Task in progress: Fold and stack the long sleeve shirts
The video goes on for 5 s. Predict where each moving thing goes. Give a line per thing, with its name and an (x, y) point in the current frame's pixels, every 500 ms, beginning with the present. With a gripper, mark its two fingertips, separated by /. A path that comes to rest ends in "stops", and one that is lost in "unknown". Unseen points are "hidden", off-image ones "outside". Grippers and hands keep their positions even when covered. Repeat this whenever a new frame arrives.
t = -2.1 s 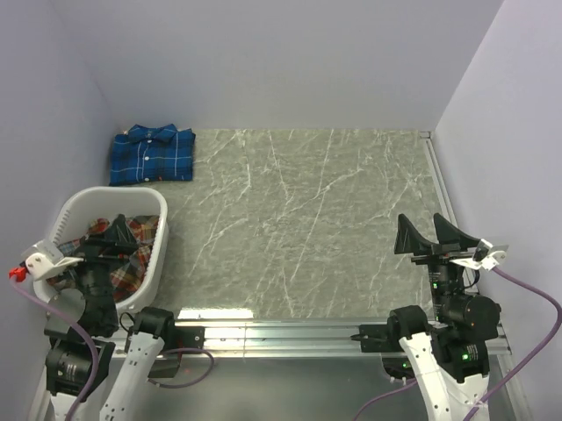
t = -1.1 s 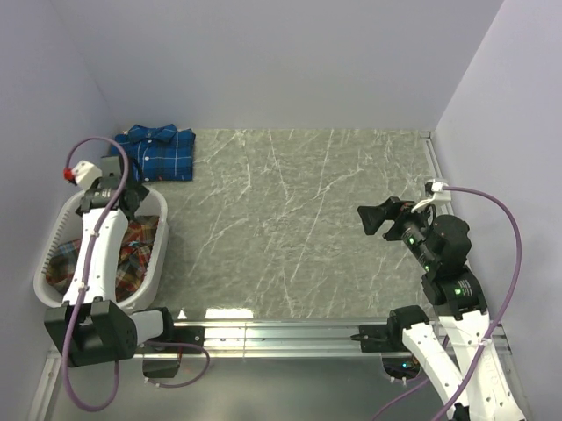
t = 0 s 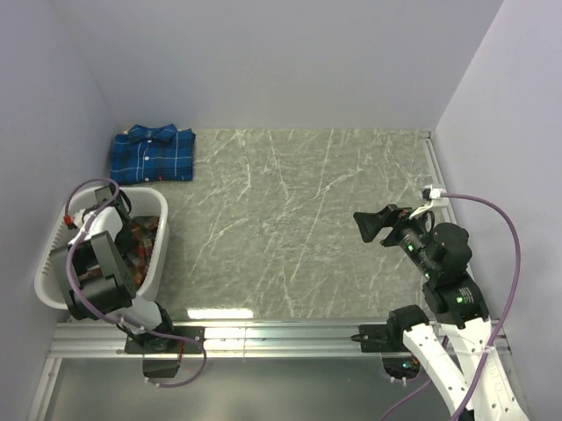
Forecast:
red and brown plaid shirt: (107, 259) (124, 203) (240, 134) (311, 129) (311, 208) (311, 208) (310, 207) (308, 206) (307, 209) (302, 212) (300, 219)
robot's left gripper: (119, 257)/(119, 257) (106, 160)/(108, 157) (184, 56)/(187, 54) (278, 101)/(298, 97) (230, 202)/(256, 196) (246, 239)/(269, 233) (252, 237)/(268, 231) (245, 212)/(245, 212) (222, 195)/(222, 195) (209, 203)/(209, 203) (198, 240)/(220, 226)
robot's right gripper: (355, 212)/(380, 211) (351, 212)/(376, 210) (355, 211)/(381, 208) (365, 211)/(392, 209) (340, 216)/(365, 213) (311, 227)/(331, 226) (313, 226)/(313, 226) (356, 212)/(356, 212) (388, 226)/(388, 226) (377, 229)/(392, 233) (348, 199)/(372, 202)

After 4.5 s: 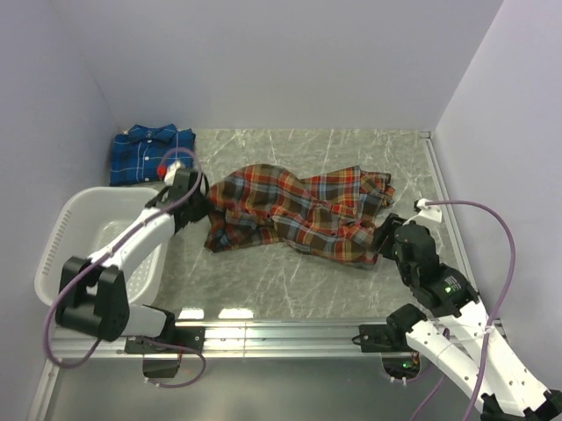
red and brown plaid shirt: (301, 212) (300, 220) (299, 223) (298, 219) (320, 212) (316, 228) (316, 228) (317, 227) (321, 221) (312, 227) (309, 237)
robot's left gripper: (209, 210)/(209, 210) (198, 236)/(221, 223) (207, 227)/(229, 217) (221, 227)/(238, 216) (216, 186)/(233, 172) (201, 194)/(221, 182) (207, 203)/(232, 195) (206, 206)/(231, 199) (201, 205)/(226, 198) (193, 199)/(219, 191) (187, 179)/(214, 170)
robot's right gripper: (376, 229)/(394, 235) (345, 198)/(368, 200) (303, 211)/(318, 210) (315, 191)/(315, 191) (307, 204)/(307, 204) (302, 274)/(314, 257) (356, 198)/(374, 208) (362, 193)/(363, 194) (369, 149)/(369, 149) (284, 195)/(284, 195) (291, 274)/(304, 258)

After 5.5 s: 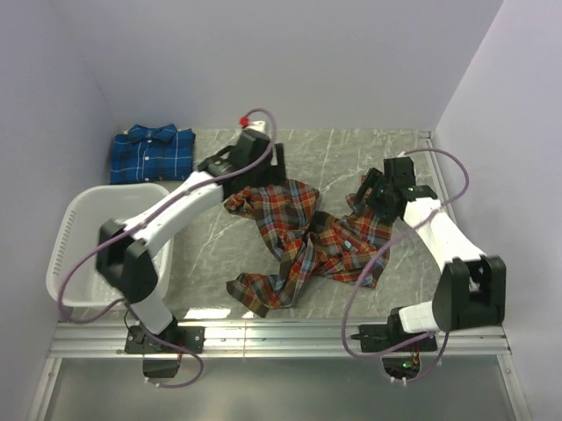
red and brown plaid shirt: (309, 239) (309, 239) (309, 239) (305, 238) (300, 237) (297, 236) (298, 235) (301, 233) (301, 231) (298, 229) (297, 228)
robot's left gripper: (258, 179)/(285, 177) (304, 194)/(329, 198) (305, 206)/(305, 207) (232, 177)/(232, 177) (216, 253)/(216, 253) (202, 276)/(221, 268) (218, 238)/(245, 229) (224, 236)/(242, 234) (210, 226)/(214, 225) (178, 218)/(202, 206) (209, 211)/(234, 200)
robot's right gripper: (355, 201)/(376, 213) (360, 200)/(376, 215) (357, 202)/(370, 214) (382, 194)/(382, 194) (385, 176)/(392, 184) (321, 186)/(339, 189) (307, 202)/(324, 202) (308, 205)/(325, 206) (329, 197)/(345, 202) (340, 186)/(357, 192) (302, 235)/(319, 234)

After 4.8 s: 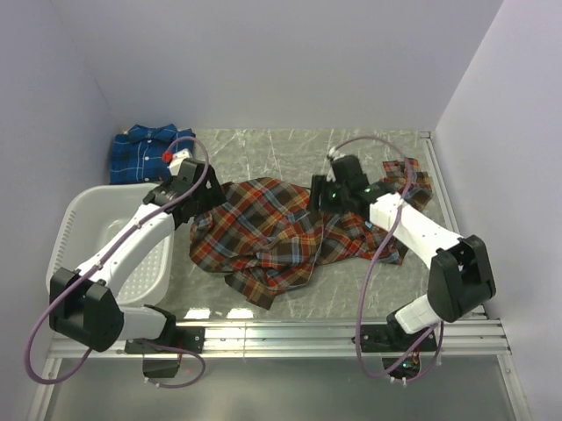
red and brown plaid shirt: (298, 229) (296, 227) (294, 225) (290, 222) (288, 221) (288, 221) (289, 221) (294, 224) (298, 228) stops
robot's left gripper: (194, 210)/(220, 198) (229, 212)/(252, 204) (238, 206)/(256, 198) (224, 217)/(242, 204) (218, 206)/(239, 194) (223, 218)/(244, 209) (221, 216)/(243, 208) (221, 216)/(242, 207) (213, 215)/(235, 204) (214, 203)/(238, 193) (212, 215)/(238, 207)
robot's right gripper: (307, 209)/(324, 209) (325, 238)/(343, 242) (357, 230)/(369, 241) (344, 169)/(356, 178) (300, 185)/(316, 190) (306, 199)/(309, 200) (335, 213)/(335, 213) (369, 257)/(369, 257) (373, 276)/(387, 286) (345, 241)/(362, 248) (337, 225)/(354, 227)

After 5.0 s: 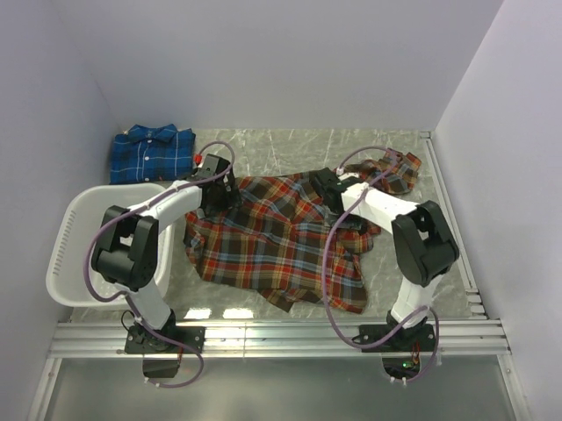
red and brown plaid shirt: (299, 230) (310, 232) (311, 232) (316, 227) (321, 221) (324, 218) stops
robot's left gripper: (212, 215)/(237, 207) (210, 219)/(236, 212) (210, 218)/(235, 211) (205, 237)/(229, 227) (193, 248)/(217, 236) (197, 245)/(221, 232) (210, 262)/(234, 250) (219, 267)/(229, 263) (223, 263)/(223, 263) (218, 258)/(218, 258) (212, 249)/(212, 249)
robot's right gripper: (338, 226)/(356, 228) (395, 239)/(409, 248) (390, 221)/(404, 232) (352, 237)/(365, 245) (376, 216)/(387, 227) (378, 182)/(393, 197) (379, 211)/(400, 229) (383, 247)/(402, 267) (395, 258)/(407, 273) (401, 265)/(402, 265) (417, 261)/(417, 261)

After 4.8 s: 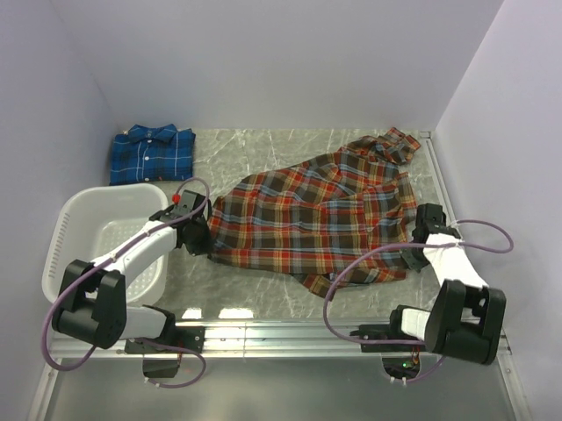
red and brown plaid shirt: (322, 214) (322, 215) (322, 218) (322, 218) (321, 224) (319, 232) (318, 240) (318, 243) (319, 243) (320, 244) (314, 237)
robot's left gripper: (212, 251)/(212, 251) (205, 250)/(214, 246) (204, 215)/(225, 206) (231, 202)/(248, 196) (220, 233)/(237, 226) (212, 231)/(236, 224) (248, 222)/(271, 225) (267, 233)/(287, 243) (267, 240)/(287, 250) (262, 248)/(281, 258) (261, 250)/(281, 260)
robot's right gripper: (408, 265)/(408, 265) (415, 259)/(419, 266) (388, 199)/(405, 213) (354, 194)/(368, 204) (353, 223)/(367, 234) (340, 202)/(358, 206) (308, 177)/(321, 169) (300, 179)/(311, 168) (296, 195)/(305, 184) (301, 190)/(301, 190) (300, 130)/(300, 130)

